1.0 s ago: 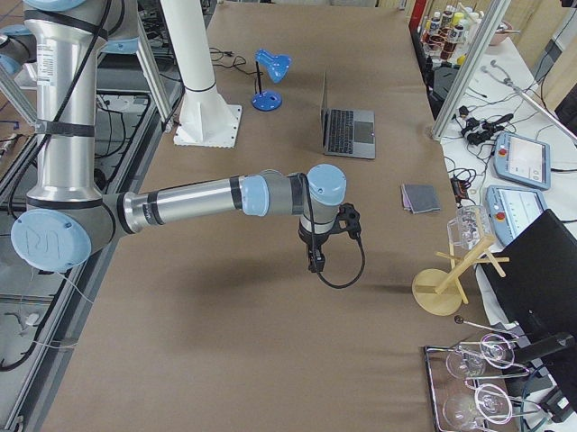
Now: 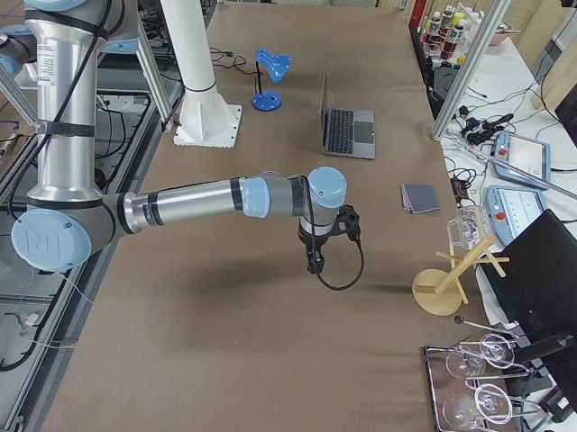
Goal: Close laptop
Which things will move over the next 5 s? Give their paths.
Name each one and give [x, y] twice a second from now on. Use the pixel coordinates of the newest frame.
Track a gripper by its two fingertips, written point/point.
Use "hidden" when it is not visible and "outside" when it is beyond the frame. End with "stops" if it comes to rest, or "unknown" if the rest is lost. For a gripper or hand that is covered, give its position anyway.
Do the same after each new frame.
left gripper: [315, 274]/[315, 271] [313, 274]/[313, 272] [313, 273]/[313, 270] [311, 253]/[311, 250] [307, 211]/[305, 209] [301, 170]/[298, 168] [290, 131]/[287, 130] [295, 122]/[292, 121] [306, 119]/[304, 118] [322, 117]/[319, 116] [340, 119]/[338, 118]
right gripper: outside outside outside outside outside outside [300, 45]/[303, 45] [304, 63]/[307, 63] [310, 72]/[313, 72] [319, 76]/[322, 76] [333, 82]/[335, 82]

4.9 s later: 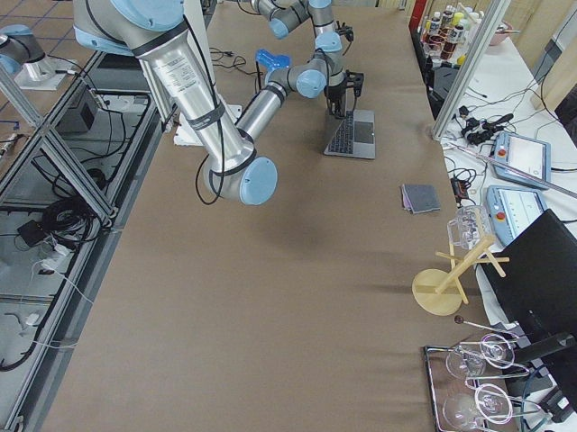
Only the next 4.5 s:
left gripper: [338, 118]/[335, 117] [353, 126]/[351, 125] [360, 135]/[357, 134] [364, 139]/[361, 138] [364, 140]/[361, 139] [345, 191]/[344, 189] [327, 242]/[326, 240] [314, 269]/[314, 266] [306, 279]/[306, 276] [301, 286]/[301, 283]
right gripper: [331, 80]/[334, 80] [343, 91]/[346, 91] [350, 102]/[353, 102] [354, 98]/[357, 98] [353, 77]/[356, 77] outside outside outside outside outside

